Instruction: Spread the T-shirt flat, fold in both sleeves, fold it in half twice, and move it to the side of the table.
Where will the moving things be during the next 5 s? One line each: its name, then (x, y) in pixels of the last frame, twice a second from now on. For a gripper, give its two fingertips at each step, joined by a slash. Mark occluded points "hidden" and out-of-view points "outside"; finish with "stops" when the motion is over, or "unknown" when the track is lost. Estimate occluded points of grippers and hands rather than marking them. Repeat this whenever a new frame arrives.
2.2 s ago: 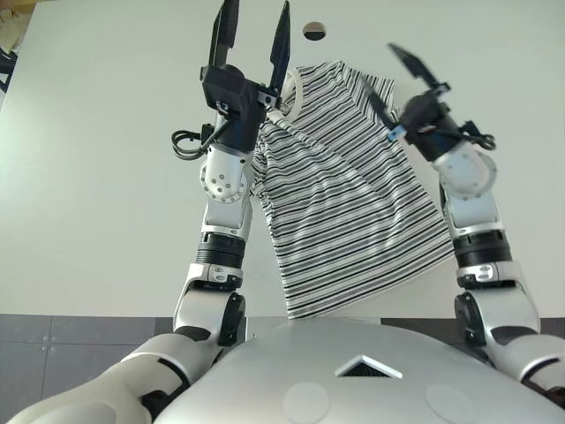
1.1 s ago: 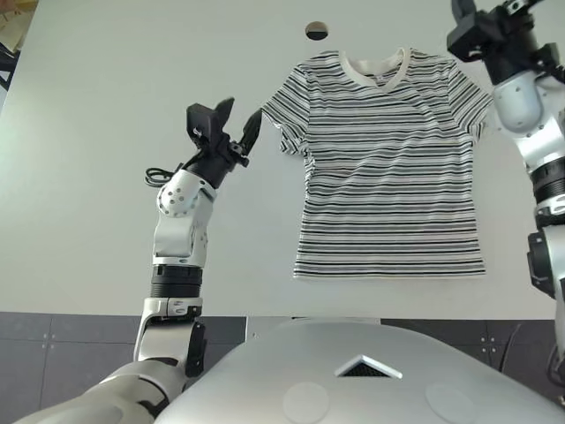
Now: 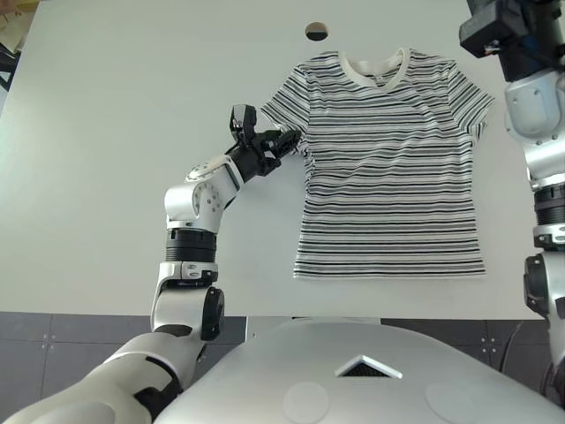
black and white striped T-shirt: (384, 163) (384, 163) (380, 163) (367, 160) (371, 160) (375, 160) stops
left gripper: (282, 132)/(300, 133) (290, 134)/(294, 133) (279, 132)/(282, 131) (264, 129)/(268, 129) (288, 123)/(291, 123) (318, 132)/(321, 131) (320, 126)/(326, 125) (280, 114)/(296, 116) (252, 106)/(276, 110) (266, 113)/(290, 118) (284, 115)/(306, 120)
right gripper: (468, 0)/(512, 0) (458, 0)/(502, 0) (452, 0)/(496, 0) (446, 0)/(489, 0) (439, 0)/(483, 0) (438, 0)/(481, 0) (442, 3)/(483, 1) (468, 19)/(504, 7) (486, 32)/(520, 12) (476, 36)/(508, 16) (466, 40)/(498, 20)

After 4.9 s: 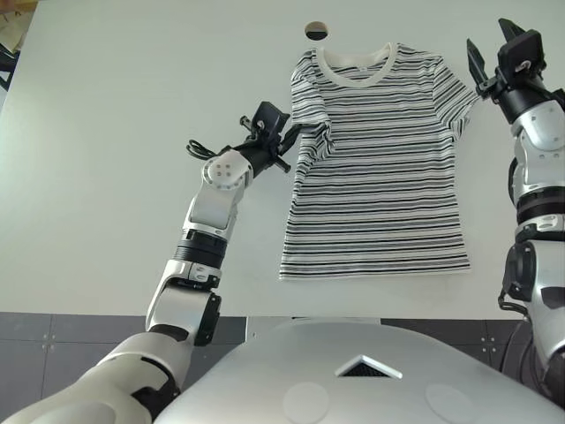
left gripper: (278, 119)/(301, 125) (305, 98)/(326, 103) (287, 5)/(306, 19) (246, 0)/(270, 8) (248, 1)/(269, 12) (245, 3)/(267, 14) (245, 3)/(267, 15) (248, 8)/(269, 20) stops
right gripper: (468, 39)/(500, 19) (459, 44)/(490, 24) (457, 79)/(482, 70) (447, 114)/(465, 108) (472, 98)/(493, 95) (461, 112)/(478, 110) (463, 121)/(463, 111) (464, 112)/(466, 104) (463, 96)/(470, 92) (455, 97)/(470, 93) (449, 107)/(467, 103)

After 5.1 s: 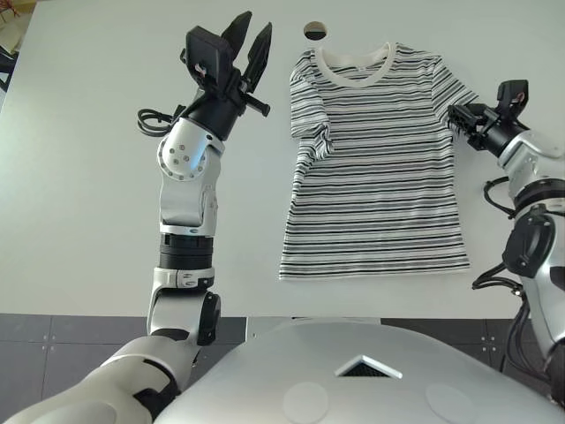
left gripper: (250, 11)/(271, 22) (250, 11)/(271, 22) (250, 11)/(271, 22) (251, 11)/(272, 22) (251, 12)/(271, 23) (252, 13)/(271, 24) (251, 12)/(271, 24) (253, 74)/(267, 86) (262, 229)/(260, 245) (290, 246)/(282, 261) (301, 255)/(293, 264)
right gripper: (448, 109)/(466, 105) (452, 110)/(456, 107) (431, 111)/(435, 106) (409, 112)/(413, 105) (425, 78)/(433, 67) (463, 65)/(476, 53) (448, 99)/(459, 89) (416, 145)/(423, 131) (470, 254)/(471, 234) (468, 256)/(469, 240) (457, 248)/(456, 239)

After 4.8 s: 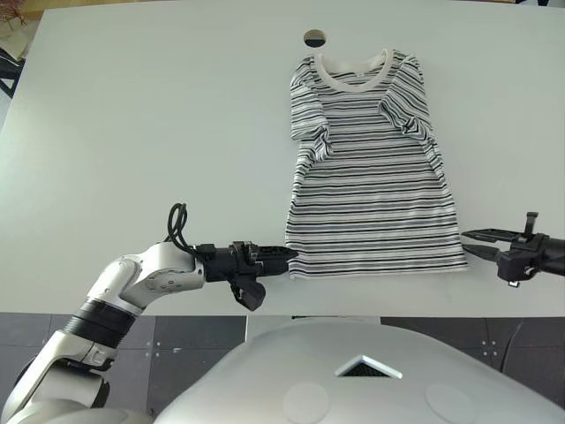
black and white striped T-shirt: (369, 169) (368, 169) (363, 173) (358, 178) (354, 171) (350, 163) stops
left gripper: (298, 254)/(290, 266) (304, 256)/(299, 261) (300, 226)/(297, 231) (296, 196)/(294, 202) (289, 161)/(289, 167) (282, 124)/(284, 130) (283, 117)/(284, 124) (285, 118)/(287, 125) stops
right gripper: (461, 246)/(462, 233) (451, 253)/(448, 247) (446, 230)/(443, 225) (441, 207)/(439, 202) (416, 210)/(415, 200) (387, 219)/(385, 203) (383, 220)/(382, 204) (385, 220)/(385, 205) (382, 231)/(382, 217) stops

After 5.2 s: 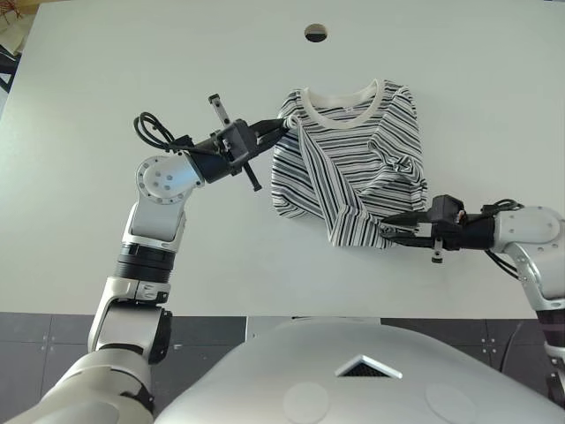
black and white striped T-shirt: (350, 163) (350, 163) (347, 154) (344, 144) (345, 149) (345, 149) (345, 148) (348, 141) (352, 133) stops
left gripper: (288, 120)/(290, 126) (288, 119)/(290, 126) (282, 95)/(284, 101) (275, 65)/(279, 72) (285, 77)/(289, 83) (290, 79)/(293, 86) (288, 79)/(291, 85) (280, 78)/(283, 83) (272, 77)/(275, 82) (260, 66)/(267, 74) (247, 49)/(260, 61)
right gripper: (380, 235)/(380, 221) (386, 225)/(386, 217) (393, 192)/(395, 184) (391, 156)/(397, 143) (356, 165)/(364, 148) (353, 167)/(355, 162) (358, 157)/(358, 153) (388, 119)/(390, 114) (419, 81)/(422, 76) (442, 55)/(448, 48) (458, 37)/(471, 29)

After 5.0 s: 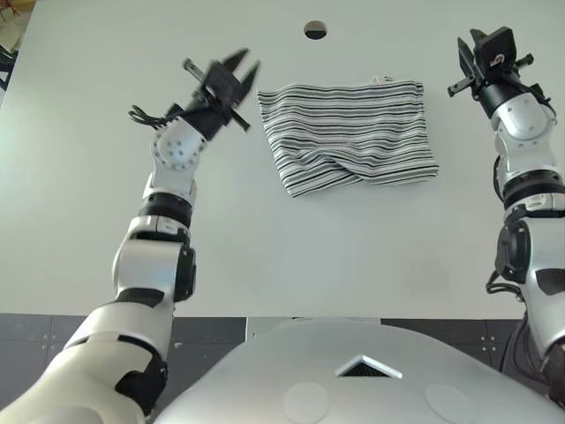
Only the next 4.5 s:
black and white striped T-shirt: (349, 135) (355, 137) (360, 145) (361, 180) (363, 215) (362, 200) (360, 186) stops
left gripper: (247, 49)/(260, 61) (266, 99)/(272, 111) (278, 136)/(279, 147) (266, 122)/(266, 133) (253, 109)/(253, 119) (269, 159)/(267, 177) (285, 209)/(280, 235) (305, 212)/(296, 243) (312, 214)/(302, 236) (316, 218)/(306, 228)
right gripper: (458, 37)/(471, 29) (415, 105)/(419, 95) (374, 161)/(372, 150) (345, 169)/(345, 158) (316, 178)/(317, 165) (372, 212)/(373, 193) (428, 247)/(430, 221) (423, 253)/(422, 227) (408, 249)/(403, 232) (393, 244)/(386, 238)

